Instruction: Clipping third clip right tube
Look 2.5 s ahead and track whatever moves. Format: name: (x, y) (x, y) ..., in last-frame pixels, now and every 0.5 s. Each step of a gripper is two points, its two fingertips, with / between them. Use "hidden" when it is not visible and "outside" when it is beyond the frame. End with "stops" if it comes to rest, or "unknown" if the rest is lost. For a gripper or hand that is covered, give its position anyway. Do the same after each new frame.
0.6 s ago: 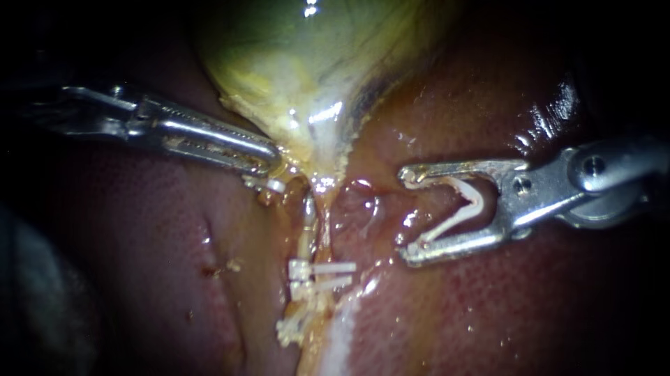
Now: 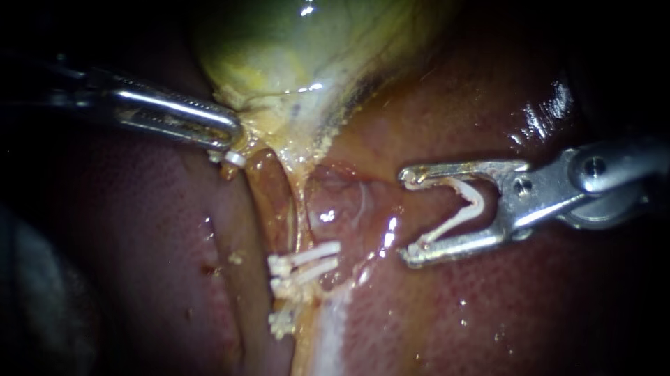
white surgical clip: (452, 207) (404, 200) (339, 199) (293, 194) (281, 182) (277, 176)
thin tissue tube with clips: (305, 267) (305, 267) (305, 267) (303, 263) (298, 254) (296, 250)
right gripper: (401, 175)/(403, 256) (360, 174)/(350, 241) (306, 175)/(287, 234) (255, 175)/(240, 221) (235, 166)/(224, 208) (229, 164)/(220, 202)

